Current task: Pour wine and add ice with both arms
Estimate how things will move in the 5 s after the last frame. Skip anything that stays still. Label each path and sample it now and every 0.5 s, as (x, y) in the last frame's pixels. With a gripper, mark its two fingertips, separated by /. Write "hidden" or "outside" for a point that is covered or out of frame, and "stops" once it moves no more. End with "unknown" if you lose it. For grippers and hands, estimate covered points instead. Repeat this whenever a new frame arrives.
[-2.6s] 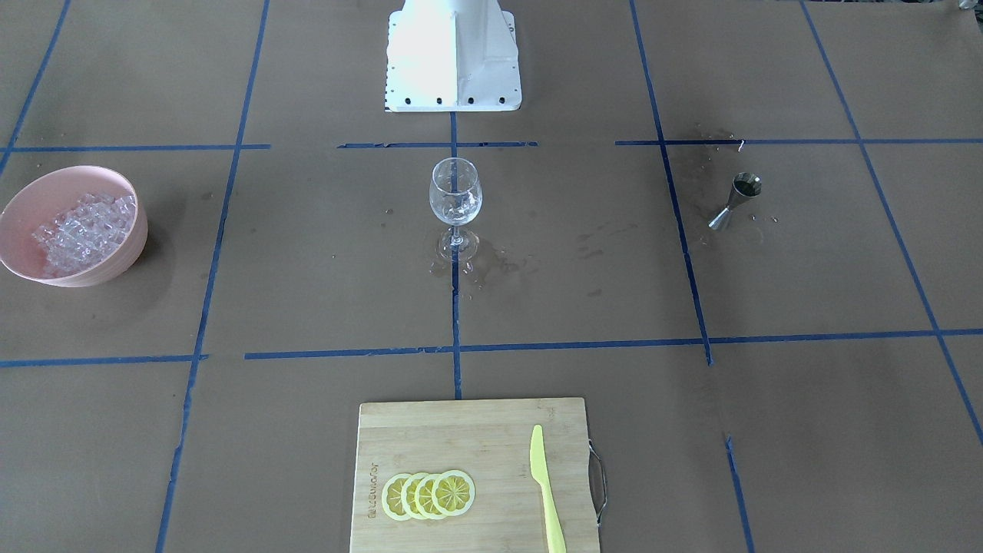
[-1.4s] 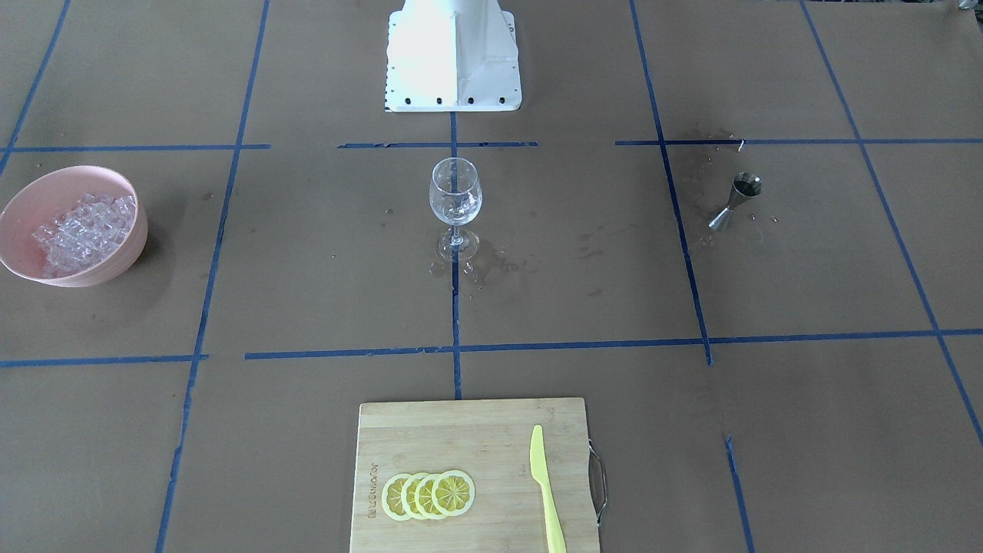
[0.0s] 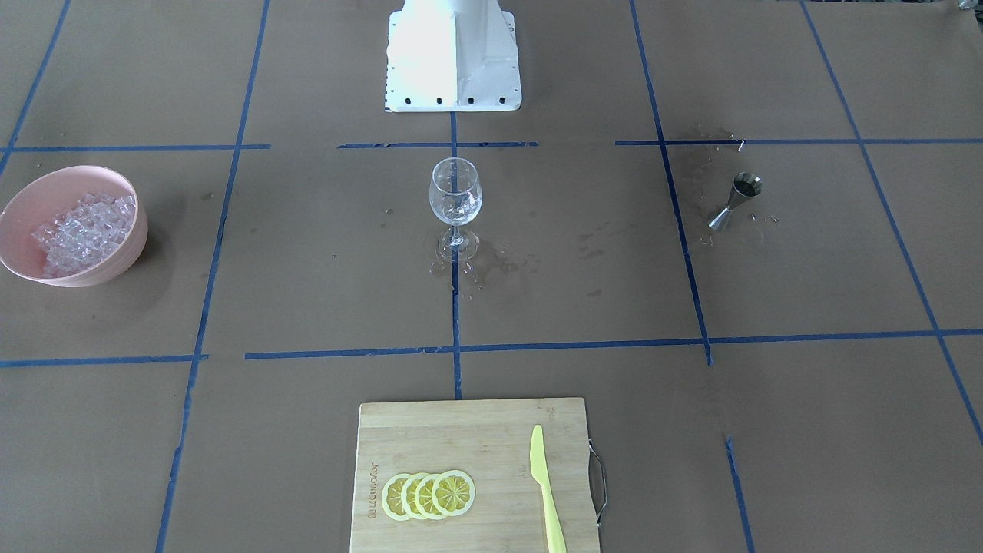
robot's left gripper: outside (972, 216)/(911, 202) (880, 203)/(826, 190) (830, 184)/(781, 164) (789, 181)/(742, 161) (764, 180)/(715, 166) (760, 186)/(709, 178) (761, 198)/(711, 195) (764, 209)/(715, 207) (756, 214)/(713, 213) (744, 220)/(725, 219)

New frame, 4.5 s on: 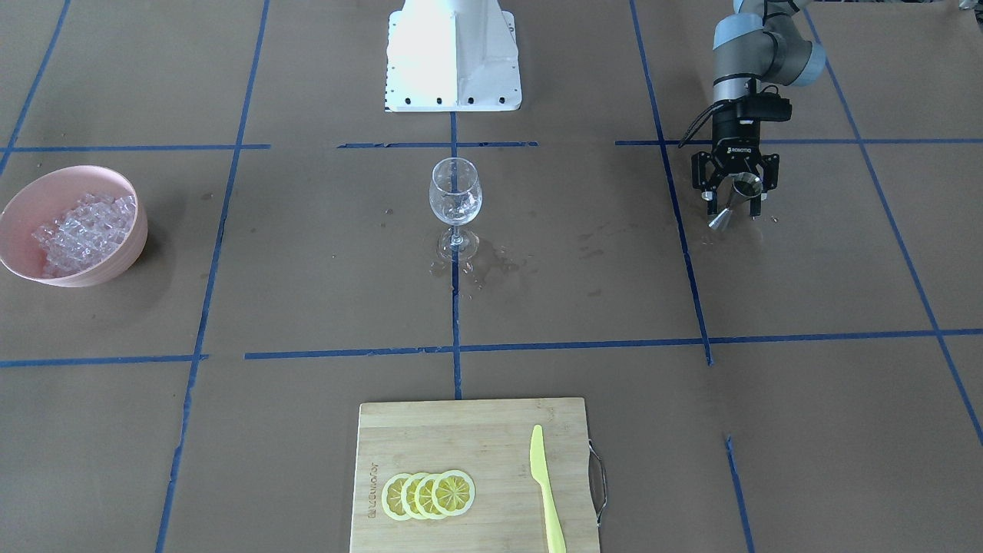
steel jigger: (734, 201) (732, 197) (730, 192) (710, 185) (639, 169) (570, 154) (533, 157) (520, 164) (507, 171) (504, 176) (504, 181)
robot's left gripper: (756, 214)/(713, 213) (743, 220)/(726, 220) (738, 217)/(727, 217) (707, 199)/(694, 197) (626, 185)/(613, 183) (572, 177)/(559, 175) (535, 179)/(522, 177) (517, 189)/(506, 187) (510, 196)/(501, 194) (509, 198)/(503, 198) (509, 203)/(506, 202)

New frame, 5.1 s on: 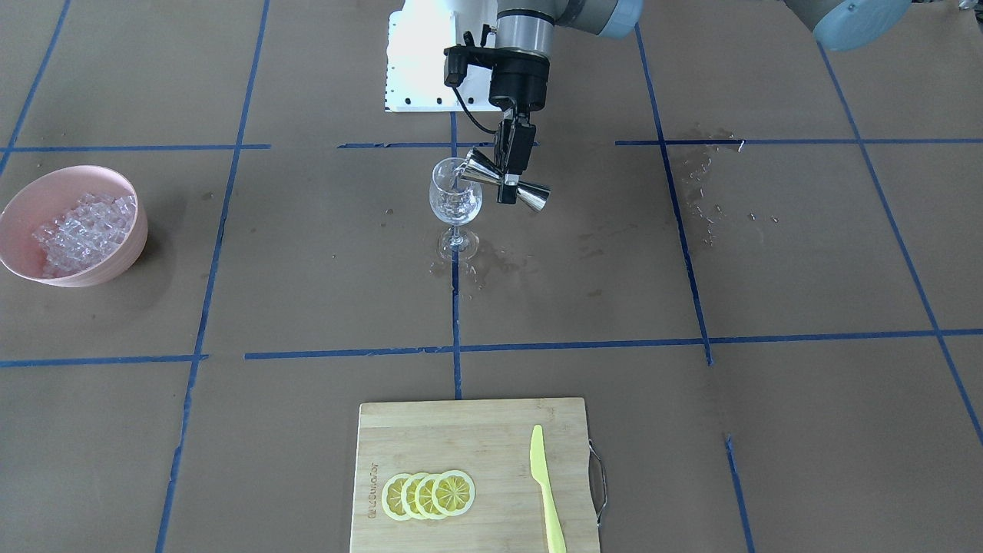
steel jigger: (504, 181) (501, 178) (507, 175) (514, 171) (552, 174) (632, 185) (699, 195) (732, 201) (764, 208) stops
robot's left gripper: (509, 203)/(506, 203) (504, 200)/(505, 200) (506, 202)/(508, 202) (509, 194)/(510, 194) (547, 198)/(539, 197) (619, 205)/(607, 203) (707, 222)/(694, 220) (747, 229)/(735, 228) (771, 231)/(759, 230) (766, 224)/(754, 224) (759, 221)/(748, 220)

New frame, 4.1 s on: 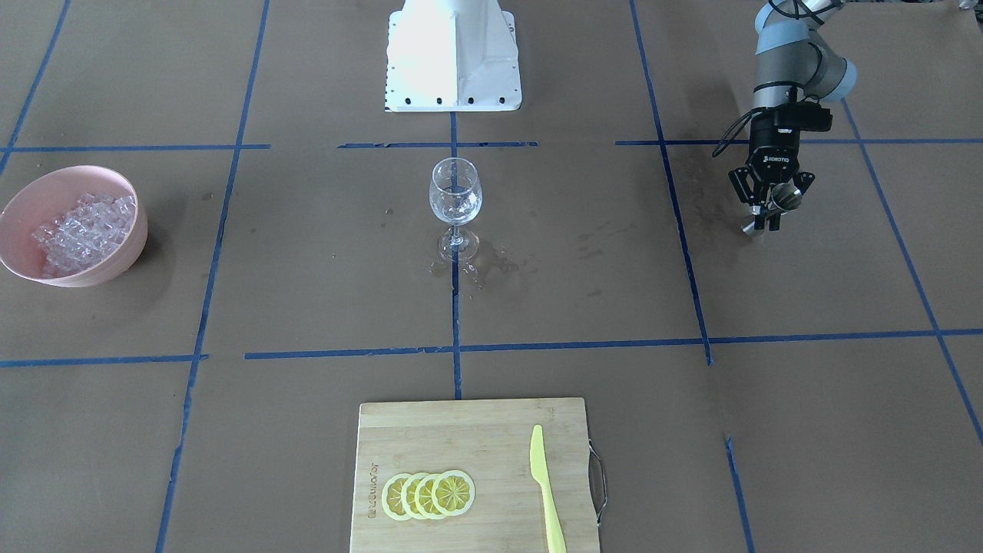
robot's left gripper: (772, 230)/(761, 229) (763, 223)/(752, 222) (758, 221)/(747, 220) (761, 220)/(742, 218) (763, 218)/(736, 216) (766, 208)/(716, 200) (777, 199)/(727, 190) (792, 180)/(744, 168) (827, 175)/(778, 162) (873, 182)/(825, 163) (933, 193)/(882, 178)
robot's right gripper: outside outside outside outside outside outside outside outside (0, 207)/outside (59, 212)/(4, 218) (92, 219)/(39, 218)

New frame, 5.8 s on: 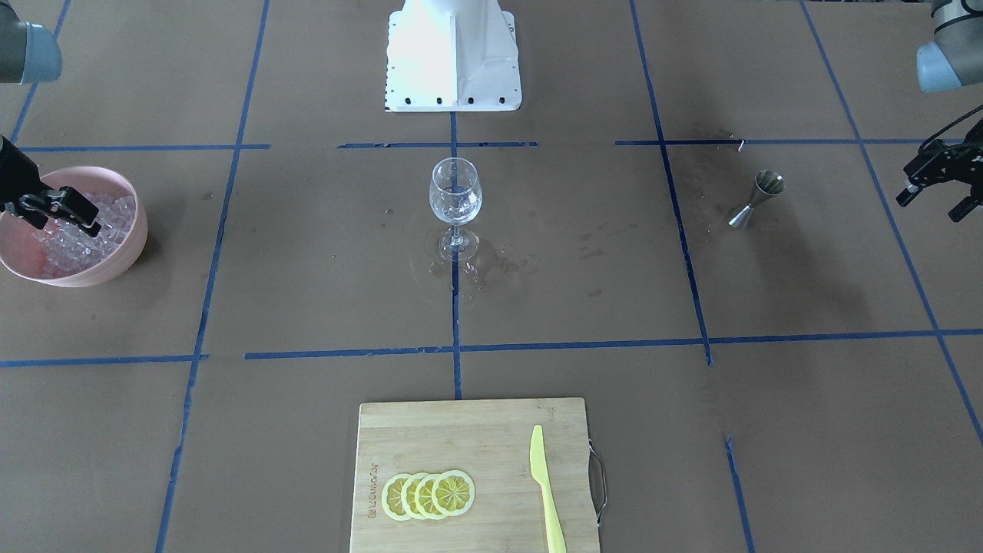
clear ice cube: (88, 220) (87, 218) (96, 216) (212, 208) (338, 193) (435, 175) (453, 171) (455, 185) (456, 200) stops
robot's left gripper: (952, 217)/(903, 203) (954, 216)/(904, 202) (954, 216)/(905, 201) (953, 215)/(903, 199) (954, 215)/(904, 200) (955, 215)/(904, 200) (955, 216)/(905, 201) (955, 216)/(905, 201) (963, 221)/(911, 208) outside/(925, 214) outside/(940, 212)
robot's right gripper: (111, 229)/(64, 223) (102, 230)/(86, 227) (112, 216)/(98, 215) (199, 214)/(186, 214) (368, 190)/(354, 190) (452, 171)/(438, 171) (465, 165)/(451, 165) (473, 160)/(425, 162) (382, 188)/(332, 186) (226, 227)/(171, 228) (93, 231)/(28, 237)

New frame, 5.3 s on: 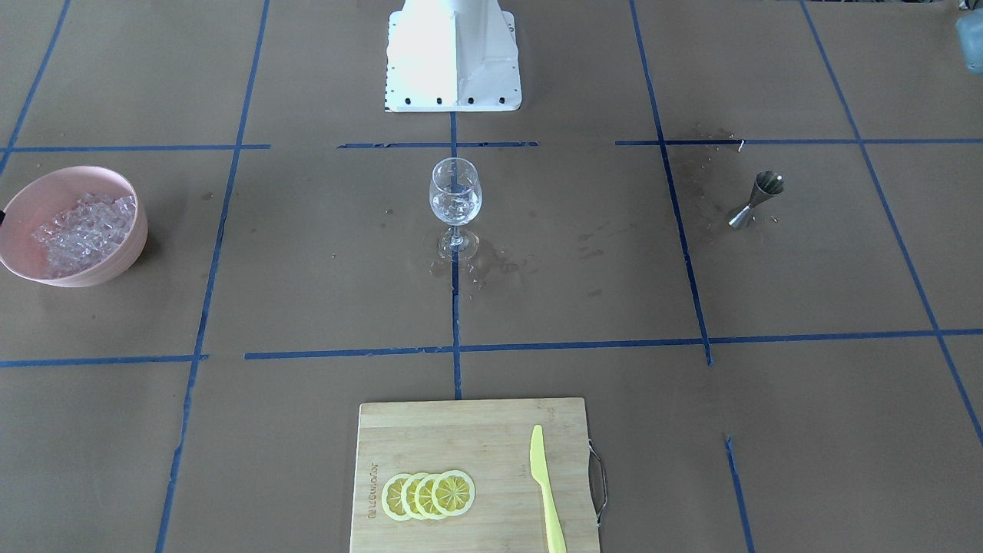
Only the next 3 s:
robot's right gripper: (18, 222)/outside outside outside outside stops

